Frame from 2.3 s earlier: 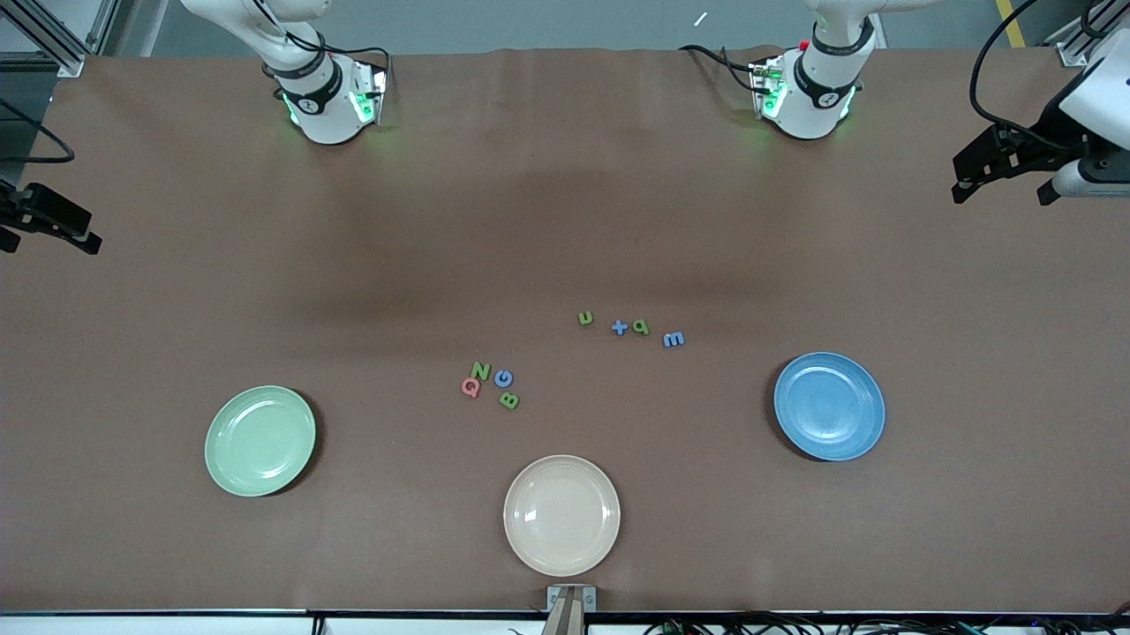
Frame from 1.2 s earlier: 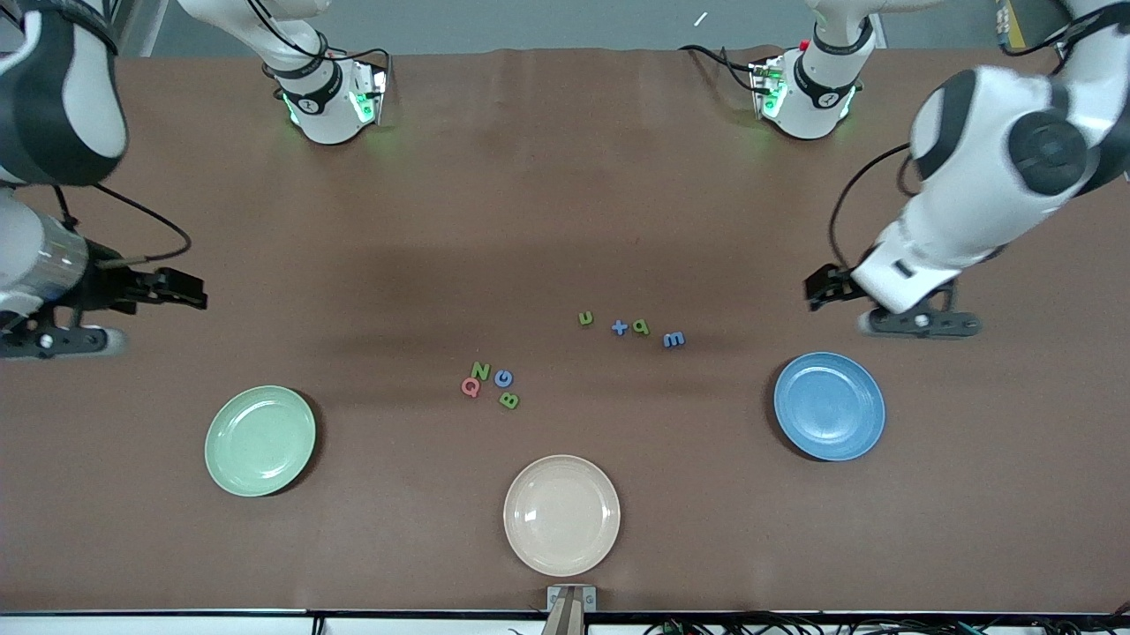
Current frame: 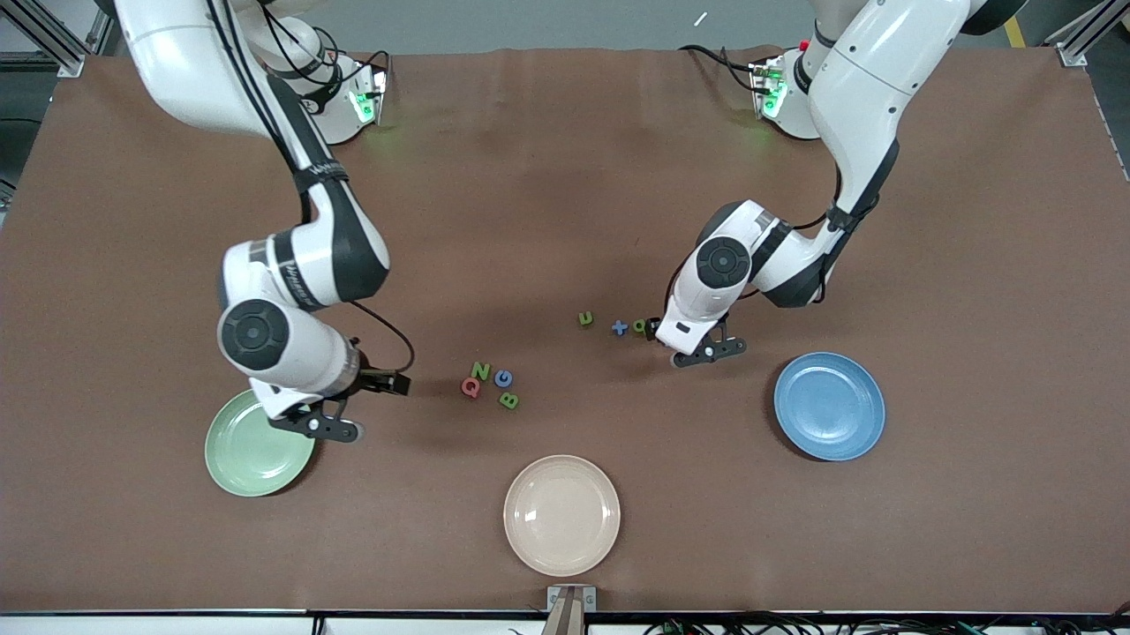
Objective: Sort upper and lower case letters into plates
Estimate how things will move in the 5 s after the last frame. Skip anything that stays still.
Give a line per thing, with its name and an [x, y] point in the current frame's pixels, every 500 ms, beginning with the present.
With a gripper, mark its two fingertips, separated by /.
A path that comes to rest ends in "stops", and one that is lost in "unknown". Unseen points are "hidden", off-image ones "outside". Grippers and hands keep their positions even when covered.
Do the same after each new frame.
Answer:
red letter Q: [470, 386] [470, 386] [470, 386] [470, 387] [470, 387] [467, 389] [392, 404] [317, 420] [257, 433] [263, 436] hidden
robot's left gripper: [659, 339]/[697, 329] [660, 343]/[689, 336] [681, 362]/[699, 356] [788, 412]/[808, 405] [811, 413]/[848, 400] [704, 363]/[747, 351] [637, 321]/[663, 311] [621, 328]/[644, 317] [630, 334]/[653, 324] stops
robot's right gripper: [347, 378]/[398, 388] [423, 397]/[465, 414] [438, 393]/[480, 408] [440, 380]/[483, 395] [454, 378]/[485, 388] [461, 381]/[479, 387] [454, 387]/[470, 392] [331, 412]/[349, 415] [238, 429]/[258, 429] [253, 426]/[290, 425] [359, 400]/[395, 404]

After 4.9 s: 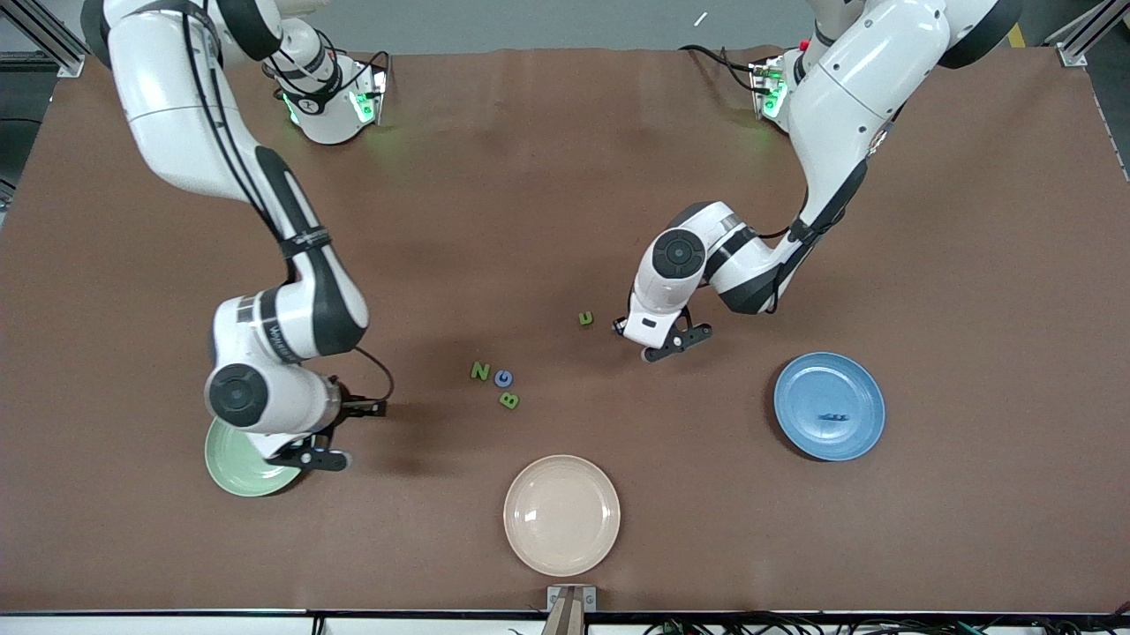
green letter N: [480, 370] [480, 370] hidden [480, 370] [478, 373] [444, 389] [295, 431] stops
robot's left gripper: [634, 333]/[650, 326] [669, 365]/[680, 359] [791, 409]/[804, 403] [798, 408]/[826, 395] [694, 372]/[734, 355] [611, 333]/[642, 314] [618, 337]/[641, 314] [611, 335]/[632, 314] [616, 341]/[624, 331] [691, 395]/[700, 385] [792, 416]/[802, 407]
robot's right gripper: [338, 406]/[375, 409] [427, 376]/[463, 384] [461, 363]/[494, 372] [460, 360]/[492, 369] [471, 363]/[486, 367] [430, 382]/[445, 386] [280, 425]/[297, 424] [247, 425]/[278, 424] [309, 416]/[351, 416] [415, 393]/[456, 396] [468, 379]/[508, 381]

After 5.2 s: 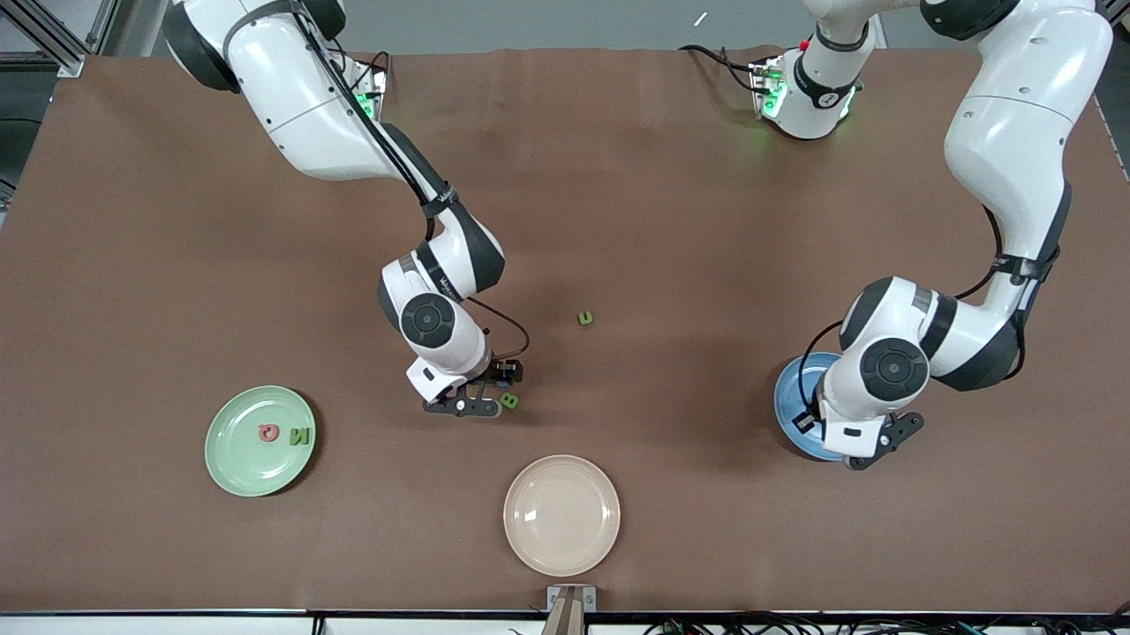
blue letter G: [503, 377] [503, 378] [502, 379] [489, 385] [413, 410] [325, 433] [286, 436] hidden [282, 436] stops
robot's left gripper: [811, 417]/[823, 407] [766, 410]/[798, 385] [620, 343]/[660, 319] [586, 327]/[624, 311] [576, 318]/[609, 308] [573, 316]/[601, 309] [578, 320]/[598, 315] [617, 351]/[629, 347] [750, 378]/[764, 373] [812, 378]/[827, 371] [827, 390]/[879, 373]
robot's right gripper: [471, 377]/[510, 379] [483, 371]/[521, 372] [489, 372]/[514, 372] [491, 375]/[507, 375] [436, 396]/[452, 397] [316, 427]/[333, 424] [263, 431]/[292, 423] [305, 430]/[343, 426] [406, 418]/[445, 425] [482, 397]/[517, 409] [489, 392]/[522, 404]

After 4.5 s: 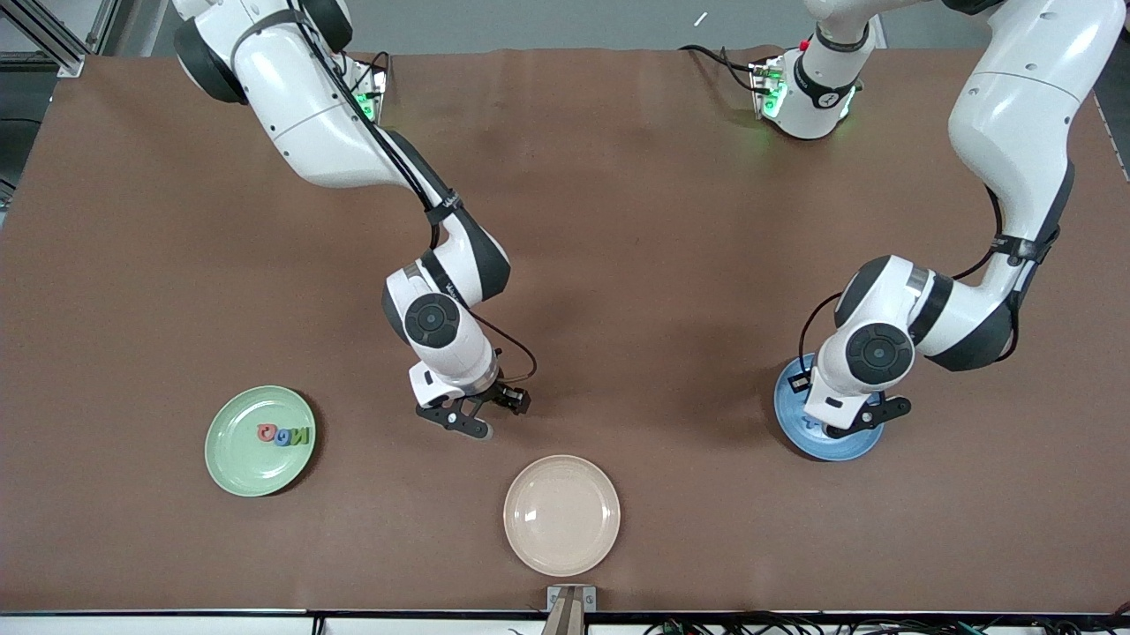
green letter B: hidden hidden [508, 400] [498, 407] hidden [249, 411] stops
robot's left gripper: [813, 379]/[831, 371] [835, 391]/[888, 374] [884, 354]/[952, 343] [903, 303]/[985, 292] [902, 270]/[981, 263] [934, 227]/[1013, 220] [943, 213]/[1024, 211] [935, 216]/[1016, 214] [934, 223]/[1015, 222] [925, 237]/[1005, 238] [927, 237]/[1007, 238]
robot's right gripper: [481, 397]/[517, 409] [490, 391]/[524, 404] [497, 394]/[521, 403] [491, 400]/[506, 406] [374, 429]/[393, 433] [251, 428]/[270, 425] [210, 429]/[247, 421] [172, 452]/[227, 439] [100, 422]/[168, 412] [58, 330]/[135, 326] [79, 298]/[152, 297]

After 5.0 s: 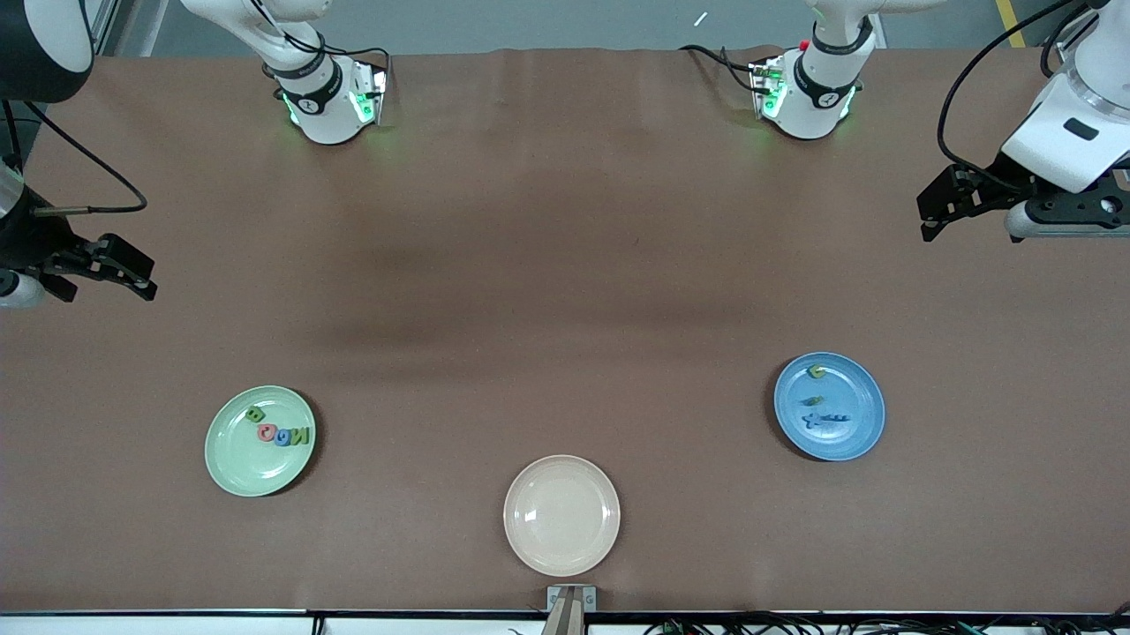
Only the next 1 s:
robot's right gripper: [79, 297]/[152, 296] [80, 291]/[152, 290] [67, 272]/[141, 271]

